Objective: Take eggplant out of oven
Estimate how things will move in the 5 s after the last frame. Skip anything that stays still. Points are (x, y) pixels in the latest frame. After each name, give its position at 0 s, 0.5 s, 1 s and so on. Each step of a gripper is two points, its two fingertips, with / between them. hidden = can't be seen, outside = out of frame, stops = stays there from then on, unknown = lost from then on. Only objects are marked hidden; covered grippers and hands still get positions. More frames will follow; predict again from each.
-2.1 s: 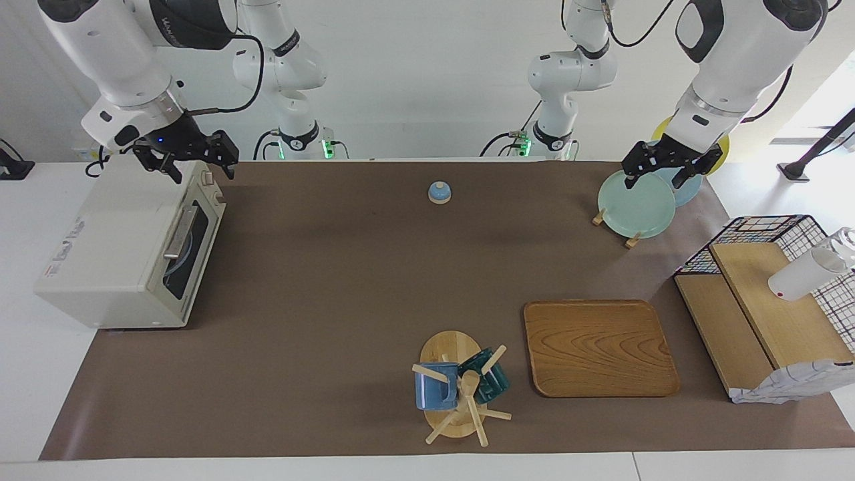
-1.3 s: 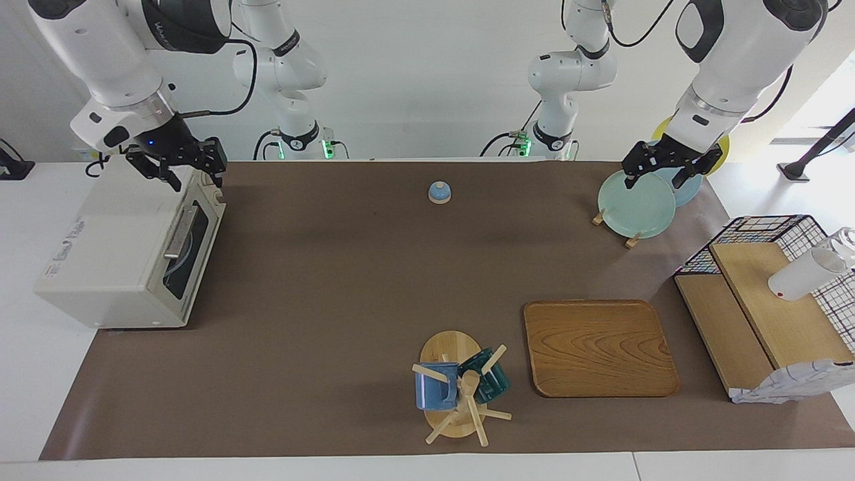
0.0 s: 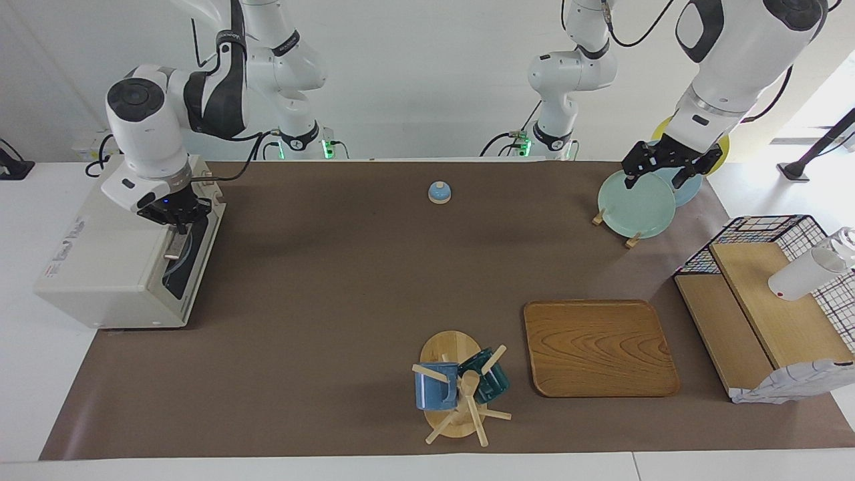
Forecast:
oven door: (192, 244) (200, 246) (218, 257) (228, 266) stops
light blue plate: hidden (166, 250) (175, 250) (181, 250) (184, 251) (187, 253) (190, 253) (190, 253) (228, 250) (293, 245) (388, 250)
dark purple eggplant: hidden (165, 247) (178, 247) (187, 248) (191, 249) (194, 250) (195, 250) (195, 250) (229, 249) (289, 247) (385, 251)
robot's right gripper: (182, 231)/(182, 231) (208, 240)/(209, 240) (252, 262)/(252, 262) (269, 277)/(269, 277) (270, 279)/(271, 279) (252, 261)/(268, 260) (229, 244)/(245, 244) (222, 249)/(238, 247) (226, 248)/(227, 248) (313, 239)/(313, 239) (437, 247)/(438, 247)

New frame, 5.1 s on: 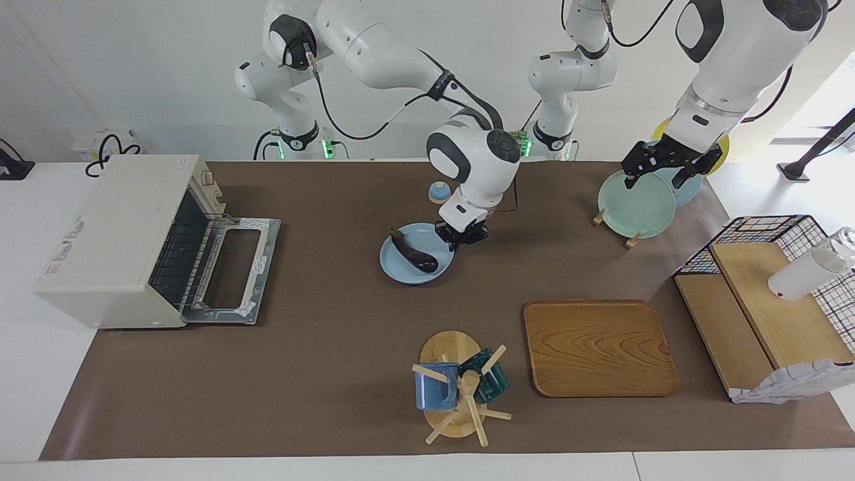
oven door: (231, 270) (231, 270) (231, 270) (231, 270) (231, 270) (231, 270) (229, 268) (218, 258) (196, 245) stops
dark purple eggplant: (414, 253) (422, 254) (422, 254) (422, 254) (422, 254) (422, 254) (422, 254) (423, 254) (441, 255) (508, 265) (603, 303)
robot's left gripper: (631, 186)/(676, 184) (631, 186)/(676, 184) (625, 185)/(670, 185) (546, 195)/(587, 187) (452, 242)/(482, 228) (416, 269)/(441, 250) (411, 270)/(432, 249) (414, 267)/(431, 249) (419, 265)/(427, 257) (498, 272)/(509, 267) (598, 304)/(610, 301)
robot's right gripper: (452, 250)/(452, 250) (457, 253)/(468, 254) (344, 256)/(345, 256) (282, 272)/(283, 272) (271, 270)/(273, 270) (270, 272)/(272, 272) (270, 274)/(272, 274) (246, 253)/(248, 253) (189, 232)/(192, 232) (202, 203)/(215, 202) (207, 194)/(234, 192)

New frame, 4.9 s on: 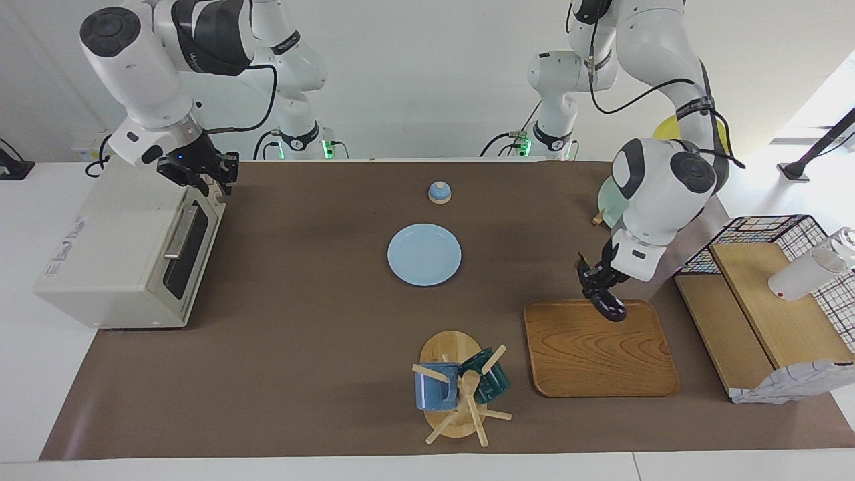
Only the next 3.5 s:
dark purple eggplant: (601, 294) (607, 325) (601, 336) stops
robot's left gripper: (588, 296)/(600, 293) (595, 330)/(607, 327) (591, 337)/(603, 335) (585, 338)/(619, 330) (621, 304)/(658, 294) (632, 216)/(672, 206) (614, 201)/(653, 193) (618, 194)/(659, 187)
robot's right gripper: (207, 193)/(228, 192) (192, 193)/(237, 190) (190, 198)/(235, 195) (187, 195)/(233, 192) (177, 189)/(223, 186) stops

